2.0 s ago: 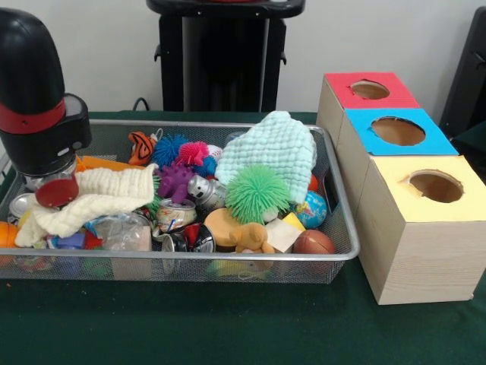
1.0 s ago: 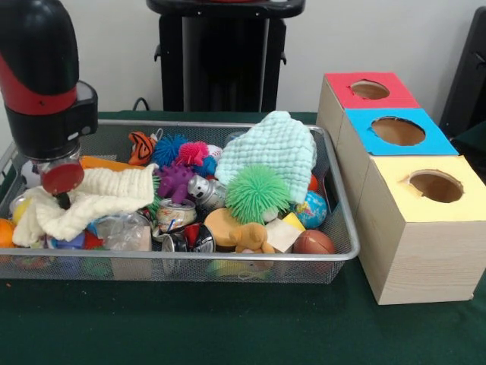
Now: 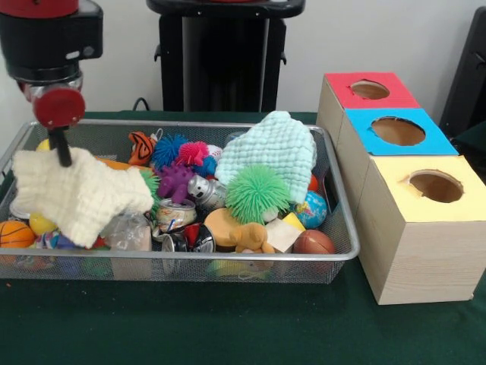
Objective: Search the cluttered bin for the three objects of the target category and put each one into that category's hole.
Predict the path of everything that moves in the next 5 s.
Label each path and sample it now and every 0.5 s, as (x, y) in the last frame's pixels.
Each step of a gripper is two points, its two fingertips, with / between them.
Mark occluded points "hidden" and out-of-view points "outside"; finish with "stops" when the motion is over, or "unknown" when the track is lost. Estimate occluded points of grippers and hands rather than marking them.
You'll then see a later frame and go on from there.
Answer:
cream cloth: (79, 194) (145, 176) (186, 182) stops
gripper: (50, 161)/(50, 161) (153, 152)/(153, 152) (195, 141)/(195, 141) (171, 147)/(158, 130) (137, 131)/(127, 113) (48, 113)/(43, 93) outside outside outside (38, 248)/(28, 228) (47, 250)/(36, 230)

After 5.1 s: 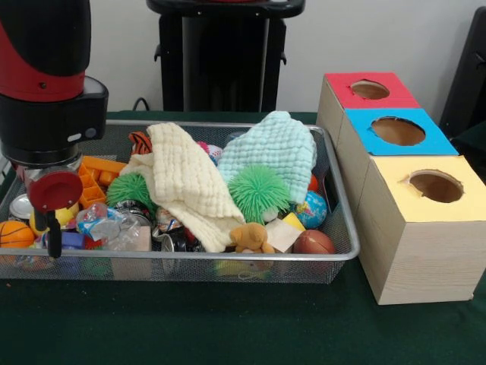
yellow ball: (51, 219) (51, 219) (51, 219) (51, 219) (53, 218) (58, 216) stops
gripper: (48, 250)/(36, 230) (46, 250)/(35, 230) (54, 243)/(43, 223) (49, 229)/(39, 210) (28, 242)/(20, 223) (29, 244)/(22, 226) (34, 237)/(27, 220) (21, 236)/(16, 220) (45, 255)/(39, 239) (55, 265)/(49, 249) (45, 269)/(45, 268)

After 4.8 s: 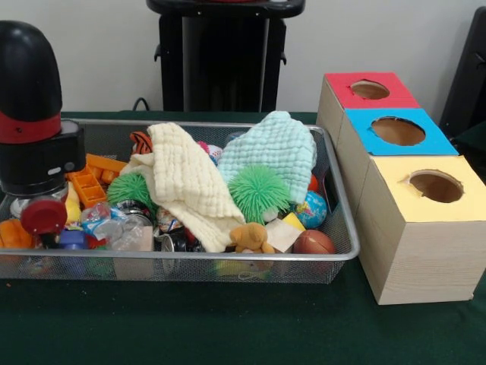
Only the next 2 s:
colorful crumpled wrapper: (46, 252) (45, 250) (44, 229) (19, 155) (45, 115)
small orange basketball: (12, 239) (10, 247) (7, 247) (11, 247) (12, 247)
yellow ball: (60, 217) (57, 219) (53, 221) stops
gripper: (52, 266)/(46, 251) (45, 269)/(45, 269) (38, 246)/(38, 246) outside (11, 131)/(11, 131)

